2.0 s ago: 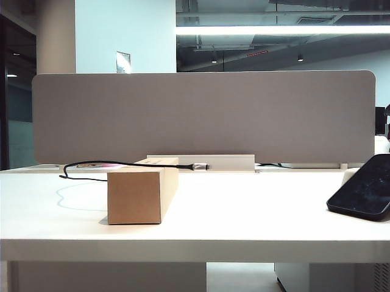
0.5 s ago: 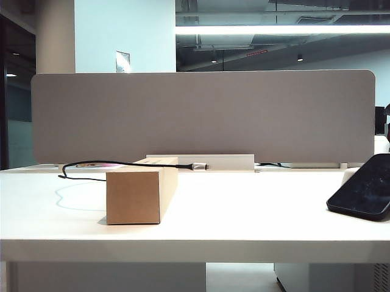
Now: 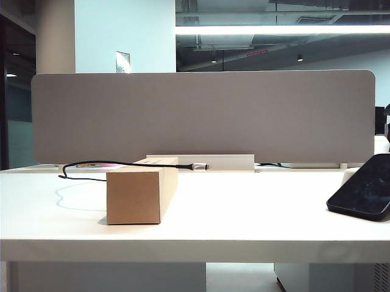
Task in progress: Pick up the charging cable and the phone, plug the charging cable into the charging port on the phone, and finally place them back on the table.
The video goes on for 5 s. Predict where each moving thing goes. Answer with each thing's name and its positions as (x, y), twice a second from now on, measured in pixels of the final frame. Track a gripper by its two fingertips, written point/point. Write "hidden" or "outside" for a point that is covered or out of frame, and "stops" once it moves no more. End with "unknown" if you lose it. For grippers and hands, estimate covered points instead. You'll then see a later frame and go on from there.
black smartphone: (370, 187) (370, 187) (370, 187) (370, 187) (370, 187) (364, 183) (360, 164) (360, 118) (366, 91) stops
robot's left gripper: outside outside (69, 54)/(70, 53) (121, 68)/(122, 67) (153, 109)/(162, 109) (174, 123)/(182, 131) (171, 129)/(179, 138) (190, 129)/(190, 140) (191, 158)/(186, 171) (193, 167)/(191, 176) (196, 168)/(194, 178)
robot's right gripper: outside outside outside (388, 193)/outside (370, 192)/outside (369, 198)/(389, 214) (363, 191)/(365, 193) (350, 134)/(352, 136) (360, 105)/(362, 107) (360, 107)/(362, 109) (361, 108)/(363, 110)

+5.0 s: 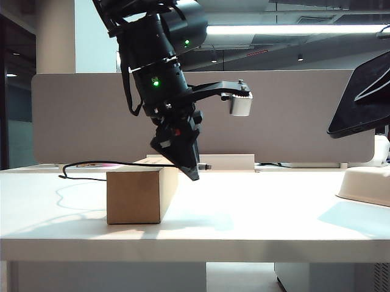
black charging cable: (116, 163) (124, 162) (168, 138) (198, 98) (200, 80) (200, 78) (199, 77) (198, 77) (200, 78) (202, 81) (206, 86)
black smartphone: (367, 94) (367, 89) (361, 60) (346, 3) hidden hidden hidden hidden hidden hidden hidden
robot's left gripper: (196, 168)/(194, 177) (197, 173)/(197, 175) (244, 111)/(245, 111) (293, 36)/(295, 32) outside outside outside outside outside outside outside
robot's right gripper: (361, 108)/(363, 110) (361, 108)/(363, 110) (352, 78)/(354, 81) outside/(343, 1) outside outside outside outside outside outside outside

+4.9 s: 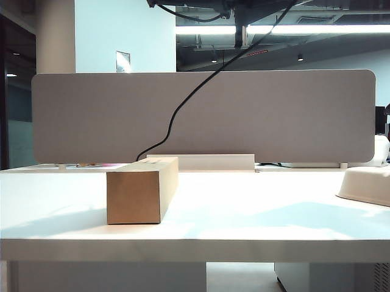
black charging cable: (204, 83) (215, 99) (239, 144) (242, 165) (244, 170) (246, 175) (249, 179) stops
black smartphone: hidden (345, 2) (371, 68) (372, 119) (374, 141) (376, 162) (378, 184) stops
robot's left gripper: outside (291, 34)/outside (242, 56)/(244, 51) (189, 75)/(191, 74) (124, 73)/(126, 73) (108, 66)/(110, 65) (109, 63)/(111, 62) (109, 66)/(110, 66) (116, 61)/(118, 60) stops
robot's right gripper: outside outside (367, 78)/(369, 80) (371, 130)/(373, 132) (375, 176)/(378, 178) (380, 187)/(382, 189) (380, 192)/outside outside outside outside outside

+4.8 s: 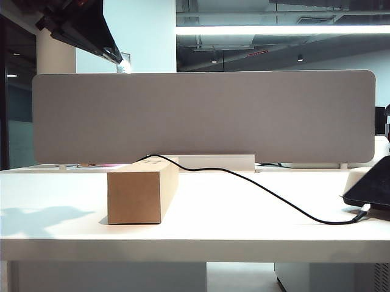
robot's left gripper: (117, 60)/(119, 59) (118, 61)/(120, 60) (118, 61)/(120, 60) (117, 62)/(119, 61) (116, 65)/(118, 64) (102, 79)/(104, 78) (64, 47)/(67, 46) outside outside outside outside

